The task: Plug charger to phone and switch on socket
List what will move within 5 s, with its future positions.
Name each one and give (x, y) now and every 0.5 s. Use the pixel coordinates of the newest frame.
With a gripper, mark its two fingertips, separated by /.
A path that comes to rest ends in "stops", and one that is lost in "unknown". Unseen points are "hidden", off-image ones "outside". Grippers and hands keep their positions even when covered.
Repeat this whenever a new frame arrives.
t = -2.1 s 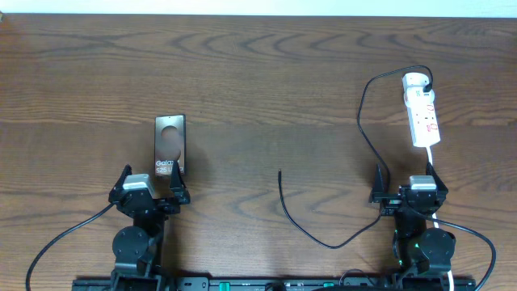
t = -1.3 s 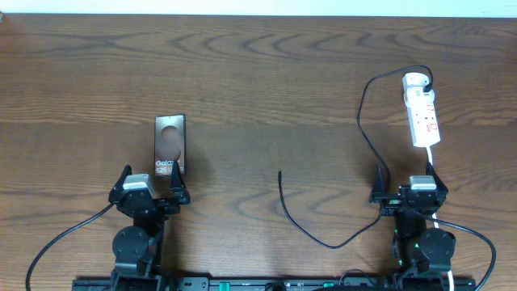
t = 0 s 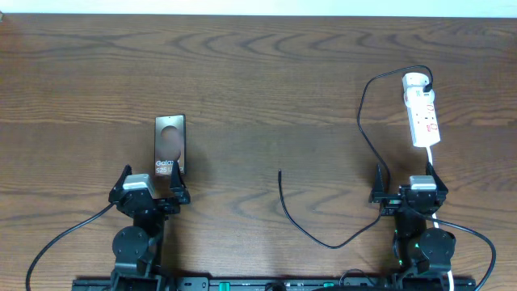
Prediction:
robot's left gripper: (131, 169)/(175, 165) (131, 169)/(175, 165) (131, 169)/(175, 165) (131, 169)/(175, 165) (131, 169)/(176, 166) (133, 102)/(182, 99) (161, 82)/(194, 81) (152, 86)/(195, 87) (160, 120)/(199, 121) (146, 128)/(183, 121) (148, 143)/(184, 136)

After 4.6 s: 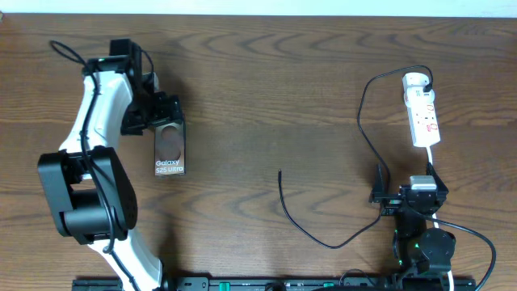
robot's left gripper: (145, 130)/(181, 121) (148, 147)/(184, 141) (149, 141)/(185, 137) (154, 142)/(190, 140) (153, 141)/(188, 141) (153, 140)/(188, 139) (154, 148)/(189, 147) (154, 147)/(189, 147) (154, 150)/(189, 150) stops

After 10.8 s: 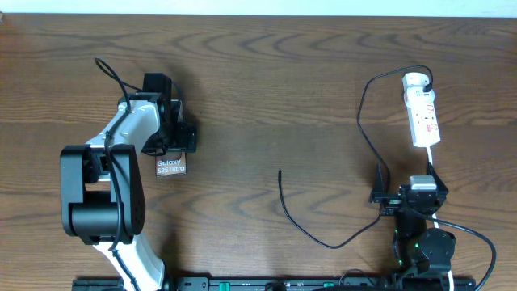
Galaxy smartphone: (170, 145) (172, 145) (172, 145) (172, 145) (171, 144) (169, 139) (176, 129) (198, 119) (217, 110) (227, 106) (230, 104)
robot's left gripper: (158, 149)/(190, 149) (159, 149)/(189, 149) (161, 149)/(187, 149) (161, 149)/(187, 149) (161, 148)/(187, 149) (157, 137)/(184, 137) (164, 135)/(191, 134) (194, 124)/(215, 113) (221, 122)/(227, 95) (235, 121)/(233, 90) (236, 121)/(233, 90)

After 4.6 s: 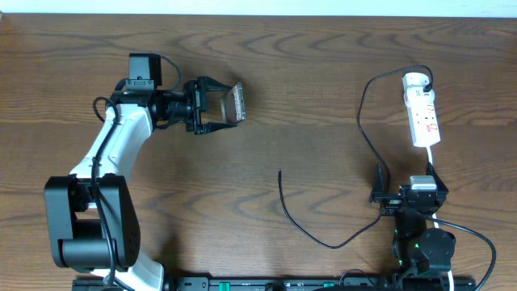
Galaxy smartphone: (229, 105) (229, 104) (221, 113) (208, 128) (206, 132) (205, 132) (205, 133) (206, 134) (207, 135) (210, 137) (216, 139)
robot's left gripper: (236, 121)/(234, 90) (235, 121)/(232, 90) (228, 126)/(225, 96) (213, 145)/(211, 118) (211, 146)/(210, 118) (210, 146)/(210, 118) (209, 148)/(209, 120) (211, 149)/(211, 121) (211, 149)/(211, 121) (212, 149)/(212, 121) (224, 153)/(226, 125)
robot's right gripper: (380, 164)/(426, 164) (380, 164)/(426, 164) (380, 164)/(426, 164) (380, 164)/(426, 164) (360, 167)/(401, 161) (323, 109)/(347, 98) (247, 124)/(253, 105) (237, 120)/(258, 110) (235, 115)/(258, 116) (231, 128)/(256, 134) (230, 133)/(255, 137)

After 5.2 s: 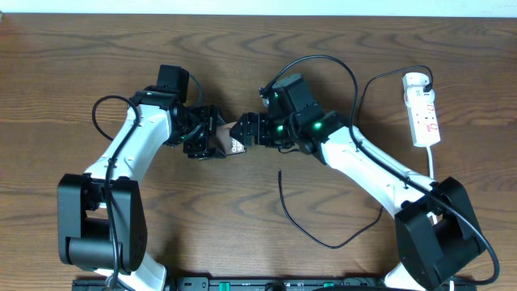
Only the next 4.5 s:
Galaxy smartphone: (218, 140) (221, 140) (224, 141) (229, 142) (232, 143) (234, 144) (235, 144) (234, 144) (237, 145) (239, 145)
robot's left gripper: (224, 153)/(226, 125) (224, 152)/(227, 125) (232, 155)/(235, 128) (236, 155)/(239, 127) (239, 156)/(243, 128) (241, 156)/(245, 128) (243, 156)/(247, 128) (243, 156)/(247, 128) (243, 156)/(247, 128) (243, 145)/(246, 130)
robot's right gripper: (231, 133)/(257, 136) (226, 140)/(251, 142) (227, 136)/(249, 137) (228, 136)/(250, 137) (230, 135)/(249, 136) (234, 138)/(249, 139) (235, 140)/(246, 140) (238, 140)/(244, 140) (240, 140)/(243, 140) (242, 138)/(243, 138)

